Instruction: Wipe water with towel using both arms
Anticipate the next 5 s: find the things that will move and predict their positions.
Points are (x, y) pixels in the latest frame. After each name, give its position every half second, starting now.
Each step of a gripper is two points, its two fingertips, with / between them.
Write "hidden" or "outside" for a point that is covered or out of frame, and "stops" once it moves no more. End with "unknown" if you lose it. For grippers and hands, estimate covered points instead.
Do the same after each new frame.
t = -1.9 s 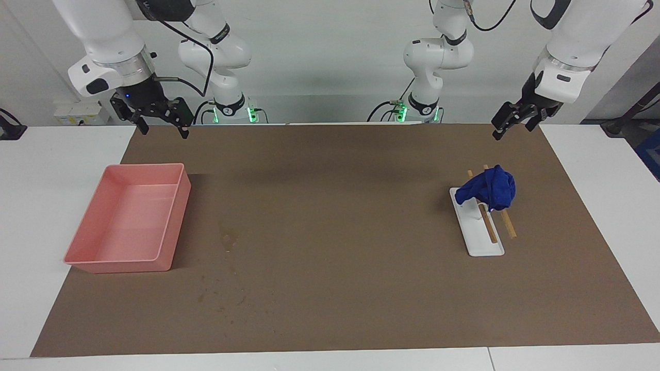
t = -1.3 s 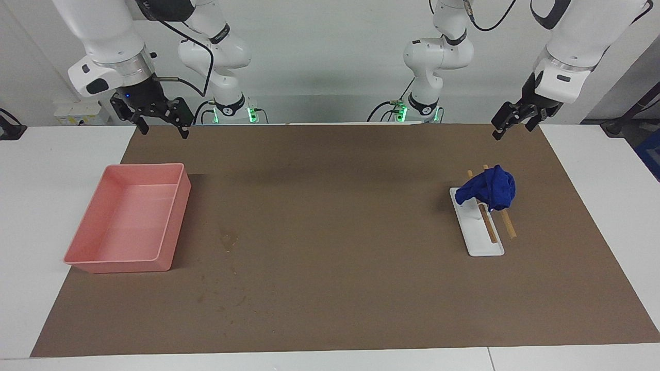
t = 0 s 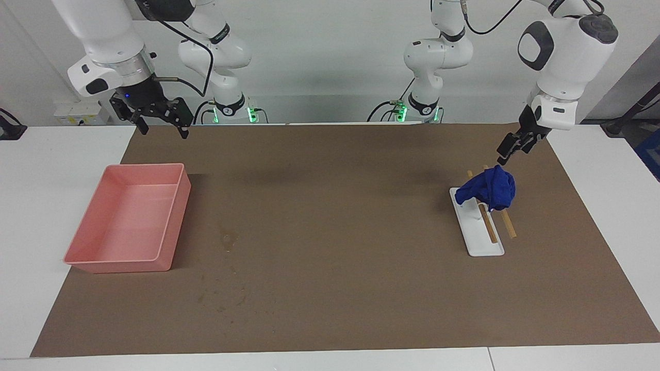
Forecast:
blue towel: (489, 189) (489, 189) (489, 190) (489, 190) (495, 189) (492, 181) (440, 173) (403, 162) (368, 156) (354, 158) (353, 159)
robot's left gripper: (503, 162)/(526, 151) (491, 178)/(514, 168) (485, 182)/(507, 173) (494, 180)/(498, 178) (503, 175)/(506, 173) (498, 164)/(499, 161) (446, 156)/(446, 153) (406, 152)/(404, 148) (368, 133)/(365, 130) (361, 134)/(356, 131) (356, 133)/(351, 130)
robot's right gripper: (146, 130)/(183, 134) (146, 130)/(183, 134) (146, 130)/(183, 134) (146, 130)/(183, 134) (146, 130)/(183, 134) (152, 130)/(190, 134) (195, 130)/(228, 134) (256, 129)/(278, 137) (281, 147)/(299, 158) (307, 152)/(324, 167) (321, 152)/(333, 166)

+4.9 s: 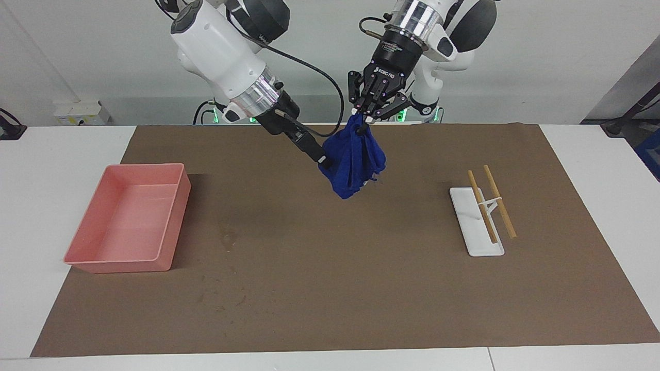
blue towel: (353, 159) (355, 157) (344, 167) (323, 183) (270, 229) (238, 268) (232, 279) (234, 262) (232, 238) (231, 214) (231, 196)
robot's left gripper: (356, 133)/(351, 130) (355, 134)/(351, 131) (355, 134)/(350, 131) (364, 144)/(344, 130) (398, 151)/(386, 129) (448, 146)/(455, 125) (495, 140)/(523, 130) (526, 138)/(558, 132) (510, 148)/(542, 143) (509, 154)/(540, 148) (494, 166)/(525, 160)
robot's right gripper: (319, 152)/(332, 166) (336, 157)/(343, 164) (339, 163)/(340, 164) (318, 179)/(319, 181) (259, 228)/(260, 229) (224, 270)/(225, 271) (223, 278)/(225, 279) (223, 261)/(225, 262) (223, 236)/(224, 237) (220, 210)/(222, 211) (223, 193)/(225, 194)

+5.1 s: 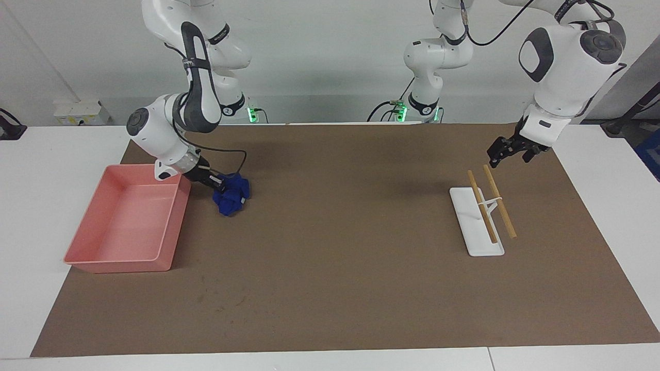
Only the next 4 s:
blue towel: (231, 194) (193, 168) (149, 173) (141, 184) (152, 193) (156, 198) stops
robot's left gripper: (495, 165)/(525, 160) (495, 164)/(525, 158) (496, 163)/(526, 158) (490, 160)/(522, 155) (483, 157)/(514, 154) stops
robot's right gripper: (221, 190)/(223, 191) (184, 161)/(186, 161) (135, 164)/(138, 164) (130, 185)/(133, 185) (139, 188)/(144, 189) (121, 170)/(148, 173) (137, 149)/(171, 153) (142, 123)/(180, 128) (140, 122)/(177, 127)

